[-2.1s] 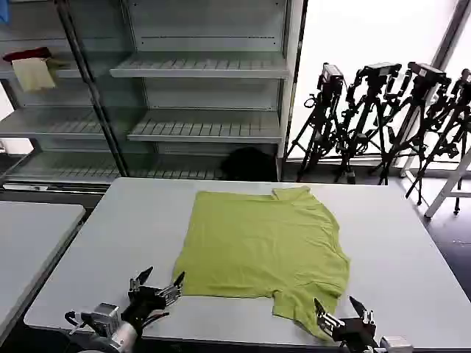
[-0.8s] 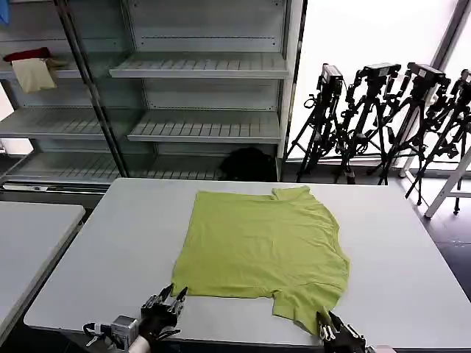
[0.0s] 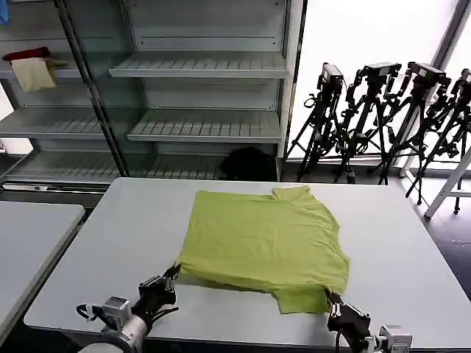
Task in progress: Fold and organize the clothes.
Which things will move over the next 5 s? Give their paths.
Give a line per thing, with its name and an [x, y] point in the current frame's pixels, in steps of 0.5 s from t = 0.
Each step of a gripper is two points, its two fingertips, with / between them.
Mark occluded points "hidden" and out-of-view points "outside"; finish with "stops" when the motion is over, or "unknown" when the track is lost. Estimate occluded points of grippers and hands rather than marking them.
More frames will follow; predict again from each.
green T-shirt: [267, 246] [267, 233] [266, 231] [264, 230] [263, 229] [263, 229] [264, 229] [266, 230] [268, 232] [259, 239] [241, 256]
robot's left gripper: [179, 264]/[179, 264] [185, 245]/[185, 245] [190, 239]/[190, 239] [176, 233]/[201, 237] [178, 231]/[203, 236] [182, 242]/[207, 247] [177, 247]/[201, 252] [191, 254]/[191, 254] [191, 251]/[191, 251] [179, 252]/[179, 252] [154, 278]/[154, 278]
robot's right gripper: [330, 278]/[330, 278] [335, 246]/[335, 246] [327, 226]/[327, 226] [309, 221]/[334, 220] [325, 214]/[350, 214] [338, 241]/[364, 242] [348, 257]/[348, 257] [348, 260]/[348, 260] [346, 259]/[346, 259] [340, 268]/[340, 268] [321, 289]/[321, 289]

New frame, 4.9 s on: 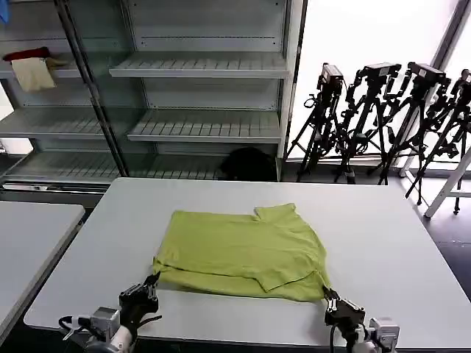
green T-shirt: [243, 254] [236, 260] [235, 261] [235, 261] [235, 261] [235, 261] [235, 261] [232, 260] [230, 263] [229, 266] [228, 270]
robot's left gripper: [158, 273]/[158, 273] [126, 283]/[157, 285] [117, 268]/[149, 268] [140, 223]/[166, 226] [149, 213]/[172, 216] [152, 215]/[173, 219] [166, 220]/[167, 220] [169, 223]/[169, 223] [165, 214]/[165, 214] [166, 222]/[166, 222] [160, 243]/[160, 243]
robot's right gripper: [325, 286]/[325, 286] [305, 292]/[334, 292] [317, 260]/[348, 259] [308, 223]/[333, 219] [292, 209]/[314, 207] [278, 208]/[299, 207] [283, 211]/[283, 211] [282, 210]/[282, 210] [286, 203]/[286, 203] [292, 224]/[292, 224] [299, 250]/[299, 250]

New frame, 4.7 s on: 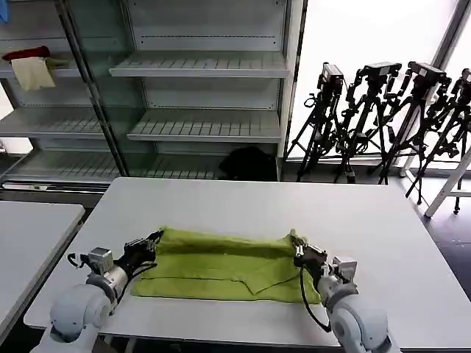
green T-shirt: [228, 268] [229, 272] [229, 274] [229, 274] [228, 274] [226, 274] [217, 272] [188, 265] [195, 268] [211, 271] [217, 273]
robot's left gripper: [162, 232]/[162, 232] [157, 248]/[158, 248] [141, 251]/[166, 257] [136, 257]/[162, 259] [153, 265]/[154, 265] [155, 266]/[155, 266] [146, 257]/[146, 257] [114, 228]/[114, 228] [129, 230]/[129, 230] [191, 240]/[191, 240] [231, 252]/[232, 252]
robot's right gripper: [296, 235]/[296, 235] [300, 257]/[300, 257] [302, 255]/[328, 250] [325, 207]/[354, 205] [331, 191]/[360, 189] [338, 188]/[368, 186] [343, 189]/[373, 187] [347, 194]/[376, 192] [345, 203]/[374, 202] [349, 205]/[378, 204] [350, 204]/[379, 203]

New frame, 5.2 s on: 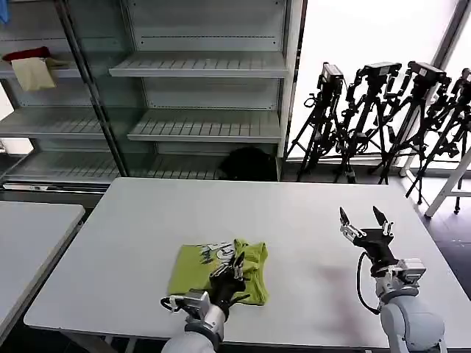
green T-shirt: [219, 273] [224, 273] [224, 273] [224, 273] [224, 273] [224, 273] [226, 273] [217, 270] [176, 261] [120, 241] [108, 235]
robot's left gripper: [240, 253]/[240, 253] [241, 255]/[267, 257] [243, 246]/[270, 248] [189, 243]/[215, 244] [170, 254]/[196, 256] [183, 259]/[194, 260] [192, 267]/[192, 267] [189, 260]/[189, 260] [156, 247]/[156, 247] [86, 227]/[86, 227] [94, 210]/[94, 210]
robot's right gripper: [347, 204]/[375, 203] [340, 206]/[368, 203] [338, 207]/[366, 204] [334, 207]/[361, 205] [335, 209]/[362, 206] [332, 209]/[360, 206] [333, 208]/[361, 205] [334, 208]/[361, 205] [336, 208]/[363, 205] [337, 211]/[364, 208] [342, 217]/[369, 215]

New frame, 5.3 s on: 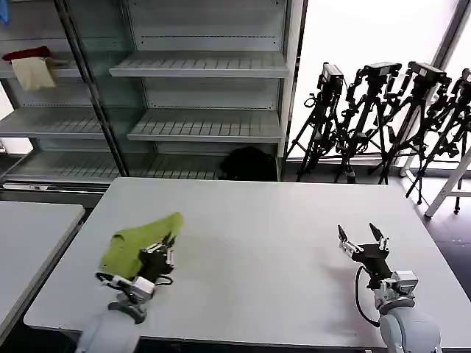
green T-shirt: [139, 247] [166, 249] [188, 251] [188, 251] [186, 251] [204, 251] [225, 251] [243, 252] stops
robot's left gripper: [158, 234]/[158, 234] [212, 224]/[237, 236] [220, 216]/[247, 226] [169, 203]/[198, 209] [152, 203]/[181, 207] [151, 205]/[180, 207] [148, 206]/[177, 208] [153, 205]/[182, 208] [146, 207]/[174, 208] [135, 209]/[161, 211] [126, 211]/[152, 211]
robot's right gripper: [343, 222]/[370, 220] [339, 221]/[365, 219] [292, 223]/[315, 223] [227, 235]/[247, 241] [223, 243]/[227, 245] [237, 245]/[237, 245] [254, 243]/[254, 243] [279, 240]/[299, 250] [319, 220]/[344, 223] [371, 215]/[399, 214] [387, 216]/[416, 213]

